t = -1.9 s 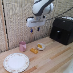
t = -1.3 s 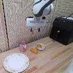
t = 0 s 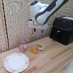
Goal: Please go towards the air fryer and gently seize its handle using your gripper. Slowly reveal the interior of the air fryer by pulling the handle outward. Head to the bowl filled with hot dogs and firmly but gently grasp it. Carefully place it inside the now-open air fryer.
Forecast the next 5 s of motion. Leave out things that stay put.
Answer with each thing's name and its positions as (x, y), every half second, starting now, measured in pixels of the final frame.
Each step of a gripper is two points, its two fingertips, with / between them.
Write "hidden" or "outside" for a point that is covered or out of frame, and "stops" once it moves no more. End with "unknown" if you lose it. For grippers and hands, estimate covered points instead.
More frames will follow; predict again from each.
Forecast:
gripper: (42, 32)/(36, 31) (44, 34)/(38, 33) (47, 35)/(42, 33) (51, 34)/(46, 32) (54, 34)/(50, 32) (57, 34)/(53, 32) (59, 34)/(54, 33) (60, 34)/(55, 32) (60, 35)/(55, 33) (59, 35)/(57, 34) (58, 36)/(56, 35)

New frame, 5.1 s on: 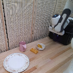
black air fryer drawer: (60, 35) (59, 36) (57, 36) (56, 38) (56, 39) stops
gripper: (58, 36)/(56, 35) (56, 37)/(54, 36) (54, 37)/(52, 36) (53, 39)/(50, 39) (52, 41)/(49, 40) (52, 40)/(48, 39) (52, 36)/(46, 35) (50, 37)/(43, 36) (50, 41)/(43, 40) (50, 45)/(43, 45) (50, 48)/(44, 48)

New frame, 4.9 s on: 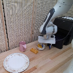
small white bowl: (41, 47) (41, 47) (41, 46) (42, 45) (42, 39) (43, 31) (48, 26) (53, 27) (54, 30) (54, 32) (53, 34)
yellow hot dog: (40, 46) (40, 46) (40, 46) (41, 44) (41, 38) (42, 30) (47, 24) (53, 26) (53, 29) (53, 31) (53, 33)
gripper: (50, 47)/(44, 47) (50, 49)/(44, 48) (48, 49)/(45, 49) (46, 46)/(46, 46) (47, 39)/(46, 39) (47, 32)/(47, 32) (52, 27)/(52, 27) (58, 28)/(58, 28) (58, 31)/(58, 31) (59, 34)/(58, 34) (57, 36)/(56, 36)

